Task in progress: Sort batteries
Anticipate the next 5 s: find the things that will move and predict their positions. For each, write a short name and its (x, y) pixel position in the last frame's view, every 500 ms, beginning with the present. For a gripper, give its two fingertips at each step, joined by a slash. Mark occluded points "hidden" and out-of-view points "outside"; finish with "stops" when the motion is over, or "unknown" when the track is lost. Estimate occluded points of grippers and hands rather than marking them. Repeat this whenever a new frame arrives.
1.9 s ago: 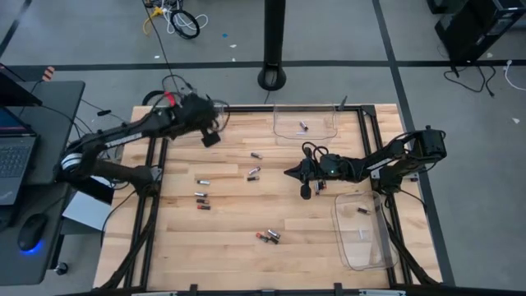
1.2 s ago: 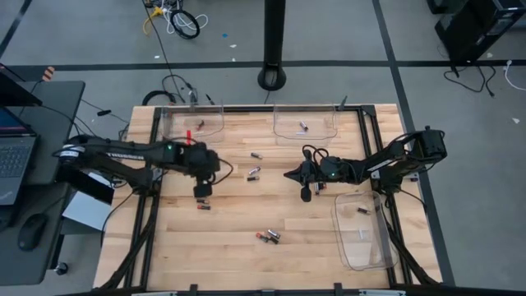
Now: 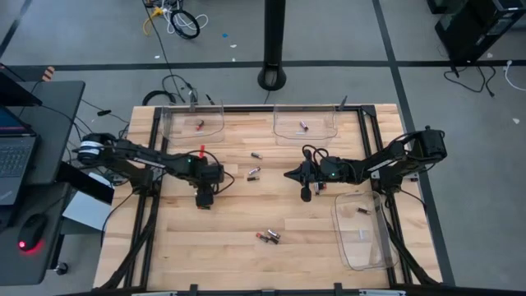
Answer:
robot's left gripper: (207, 182)/(208, 190) (214, 182)/(214, 184) (205, 174)/(204, 178) (207, 166)/(206, 174) (208, 167)/(207, 172) (218, 167)/(218, 169) (255, 143)/(256, 145) (276, 111)/(277, 113) (278, 120)/(278, 122) (300, 120)/(300, 122) (318, 127)/(317, 129)
robot's right gripper: (284, 175)/(284, 174) (284, 175)/(284, 174) (284, 175)/(284, 174) (283, 175)/(284, 174) (284, 175)/(284, 175) (284, 174)/(284, 174) (283, 173)/(283, 173) (284, 171)/(284, 171) (284, 173)/(284, 172) (293, 160)/(293, 160) (309, 144)/(311, 141)

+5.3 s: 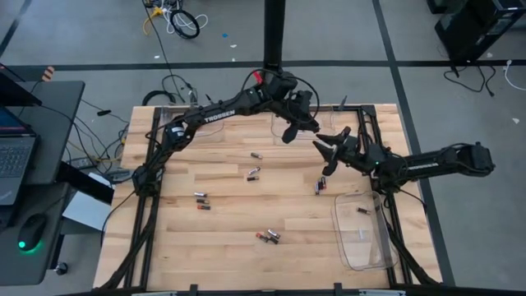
robot's left gripper: (318, 127)/(318, 129) (321, 130)/(320, 132) (321, 128)/(321, 130) (321, 111)/(320, 121) (319, 104)/(318, 108) (312, 103)/(312, 103) (269, 106)/(269, 106) (241, 120)/(242, 120) (241, 123)/(241, 123) (241, 123)/(241, 123) (241, 129)/(241, 129)
robot's right gripper: (313, 141)/(316, 134) (314, 135)/(318, 128) (314, 131)/(316, 128) (315, 127)/(317, 125) (308, 120)/(310, 118) (304, 119)/(306, 118) (295, 118)/(297, 116) (296, 132)/(298, 131) (298, 133)/(301, 131) (300, 125)/(303, 122) (297, 121)/(297, 120)

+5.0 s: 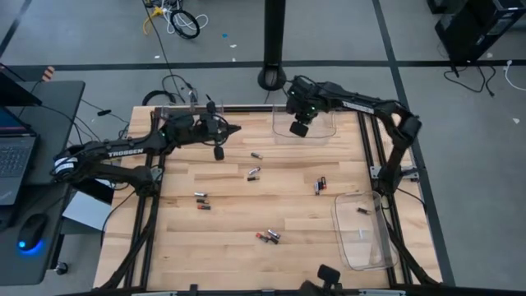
black battery: (256, 155) (256, 155) (256, 155) (256, 155) (256, 155) (256, 156) (256, 156) (256, 157) (256, 158) (257, 162) (271, 169)
robot's left gripper: (241, 129)/(241, 129) (238, 141)/(238, 141) (237, 153)/(237, 153) (239, 165)/(239, 165) stops
robot's right gripper: (297, 121)/(297, 120) (290, 138)/(290, 138) (290, 165)/(290, 164) (279, 180)/(279, 175) (263, 170)/(265, 165) (256, 159)/(259, 153) (259, 158)/(262, 151) (258, 159)/(260, 152) (259, 162)/(260, 158) (260, 165)/(260, 162) (265, 160)/(266, 158)

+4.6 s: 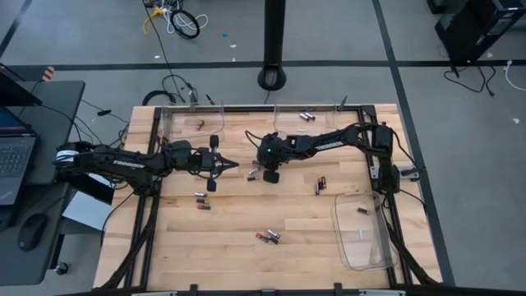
black battery: (257, 163) (274, 171) (311, 193) hidden hidden hidden hidden (355, 210) stops
robot's left gripper: (239, 165)/(239, 165) (239, 165)/(239, 165) (239, 165)/(239, 165) (239, 164)/(239, 165) (239, 164)/(239, 165) (239, 164)/(239, 165) (239, 164)/(239, 165) (239, 164)/(239, 165) (239, 165)/(239, 165) (235, 178)/(235, 178) (206, 188)/(206, 189)
robot's right gripper: (261, 164)/(261, 162) (270, 164)/(270, 162) (318, 201)/(318, 198) (359, 216)/(361, 213) (358, 216)/(359, 214) (361, 219)/(364, 215) (359, 221)/(362, 216) (336, 191)/(337, 190) (298, 174)/(298, 173) stops

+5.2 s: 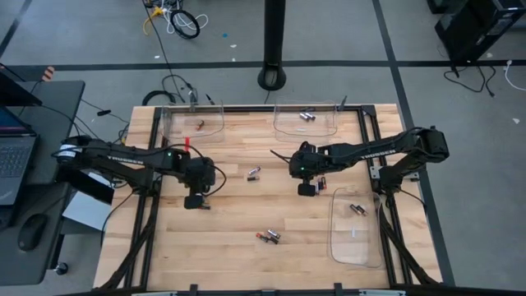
silver battery: hidden hidden hidden hidden hidden (252, 147) (252, 151) (254, 153) (261, 155) stops
robot's left gripper: (206, 191)/(206, 192) (207, 191)/(207, 197) (205, 190)/(204, 198) (206, 190)/(206, 192) (230, 177)/(230, 179) (258, 145)/(258, 147) (254, 149)/(253, 151) (254, 153)/(254, 155) (262, 154)/(262, 156) stops
robot's right gripper: (296, 173)/(296, 173) (294, 175)/(294, 174) (294, 176)/(294, 175) (294, 175)/(294, 175) (294, 173)/(294, 173) (270, 164)/(270, 164) (263, 156)/(264, 151) (261, 164)/(262, 154) (260, 165)/(261, 154) (261, 163)/(261, 157) (261, 162)/(262, 159)

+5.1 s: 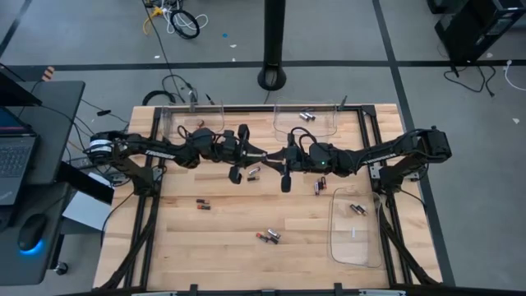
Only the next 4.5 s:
silver battery: (265, 155) (266, 154) (266, 145) hidden hidden hidden hidden hidden (298, 127) (298, 127)
robot's left gripper: (267, 152)/(266, 157) (267, 149)/(267, 156) (266, 140)/(266, 146) (257, 143)/(258, 146) (251, 148)/(252, 150) stops
robot's right gripper: (261, 161)/(262, 158) (262, 156)/(263, 153) (266, 145)/(267, 142) (288, 113)/(290, 111) (297, 127)/(300, 126) (298, 129)/(301, 128) (299, 130)/(302, 128) (301, 122)/(304, 120) (299, 146)/(300, 146) (312, 185)/(312, 179)

